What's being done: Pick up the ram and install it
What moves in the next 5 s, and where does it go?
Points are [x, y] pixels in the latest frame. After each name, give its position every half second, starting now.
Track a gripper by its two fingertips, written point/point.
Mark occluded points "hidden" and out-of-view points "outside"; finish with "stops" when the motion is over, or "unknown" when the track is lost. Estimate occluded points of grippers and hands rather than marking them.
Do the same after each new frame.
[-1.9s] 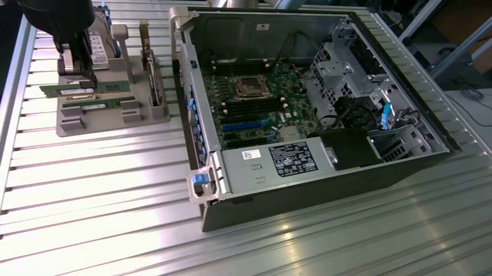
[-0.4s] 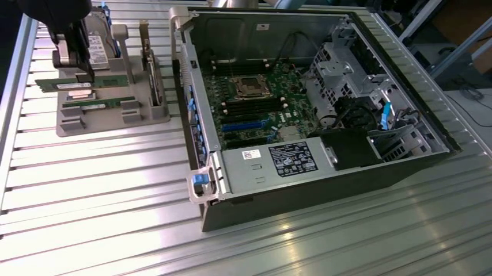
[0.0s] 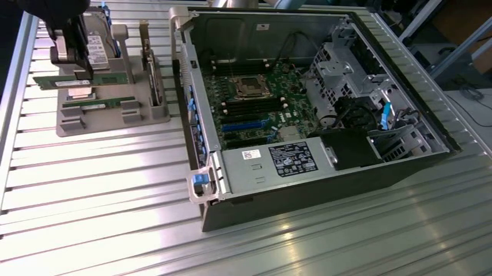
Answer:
green RAM stick: [81, 81] [80, 78] [79, 76] [78, 74] [76, 72] [75, 69] [74, 68] [74, 66] [73, 64] [72, 63] [70, 60]
black robot gripper: [84, 79]/[84, 76] [83, 76]/[83, 73] [82, 74]/[82, 71] [81, 73]/[81, 70] [79, 69]/[79, 66] [79, 67]/[79, 64] [78, 66]/[78, 62] [77, 64]/[77, 61] [76, 62]/[76, 59] [75, 61]/[75, 58] [74, 58]/[74, 55]

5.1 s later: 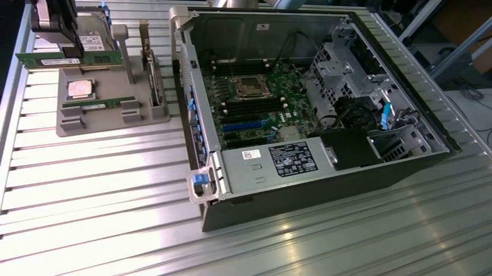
green RAM stick: [70, 60] [68, 57] [67, 54] [65, 50] [64, 47] [62, 44] [60, 41] [57, 35] [55, 30] [53, 25] [51, 22]
black robot gripper: [74, 57]/[74, 54] [72, 55]/[72, 52] [71, 51]/[71, 48] [69, 48]/[69, 45] [68, 45]/[68, 42] [66, 42]/[66, 39] [64, 38]/[64, 35] [62, 32]/[62, 29] [60, 27]/[60, 24] [57, 22]/[57, 19] [55, 18]/[55, 15]

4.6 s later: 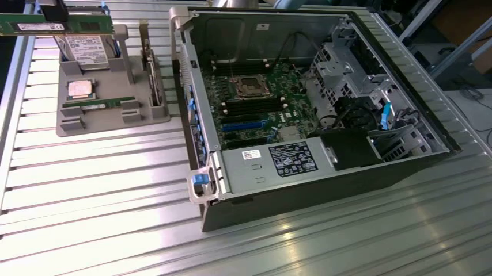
green RAM stick: [52, 25] [50, 21] [49, 18] [48, 15] [49, 14] [55, 14] [62, 14] [69, 15] [78, 16] [86, 17] [94, 19]
black robot gripper: [57, 21]/[57, 18] [55, 18]/[55, 15] [53, 14]/[53, 11] [52, 12]/[52, 9] [54, 10]/[54, 7] [59, 10]/[59, 7] [67, 11]/[67, 8] [75, 12]/[75, 9] [83, 13]/[83, 10] [91, 14]/[91, 11] [100, 16]/[100, 13]

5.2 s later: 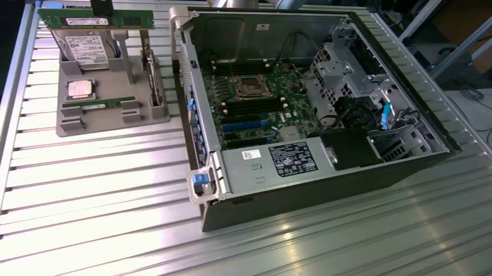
green RAM stick: [98, 19] [101, 19] [107, 19] [113, 19] [117, 19] [121, 19] [124, 19] [129, 19] [134, 19] [140, 20] [146, 20]
black robot gripper: [103, 16]/[103, 13] [107, 16]/[107, 13] [113, 16]/[113, 13] [118, 16]/[118, 13] [123, 16]/[123, 13] [126, 16]/[126, 13] [129, 16]/[129, 13] [134, 16]/[134, 13] [140, 16]/[140, 13] [146, 17]/[146, 14] [152, 17]/[152, 14]

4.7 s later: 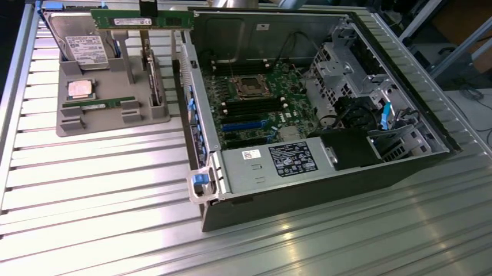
green RAM stick: [143, 20] [148, 20] [154, 20] [159, 20] [163, 20] [170, 20] [177, 20] [185, 20] [192, 20] [198, 20] [202, 20]
black robot gripper: [149, 17]/[149, 14] [154, 17]/[154, 14] [159, 17]/[159, 14] [164, 17]/[164, 14] [169, 17]/[169, 14] [175, 17]/[175, 14] [182, 17]/[182, 14] [191, 17]/[191, 14] [198, 18]/[198, 15] [204, 18]/[204, 15] [209, 18]/[209, 15]

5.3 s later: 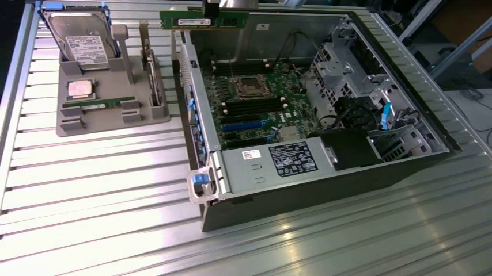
green RAM stick: [205, 20] [210, 20] [215, 20] [219, 20] [225, 20] [230, 20] [234, 20] [237, 20] [241, 20] [244, 21] [249, 21]
black robot gripper: [211, 18]/[211, 15] [216, 18]/[216, 15] [221, 18]/[221, 15] [226, 18]/[226, 15] [231, 18]/[231, 15] [237, 18]/[237, 15] [241, 18]/[241, 15] [244, 18]/[244, 15] [249, 18]/[249, 15] [252, 18]/[252, 15] [257, 18]/[257, 15]

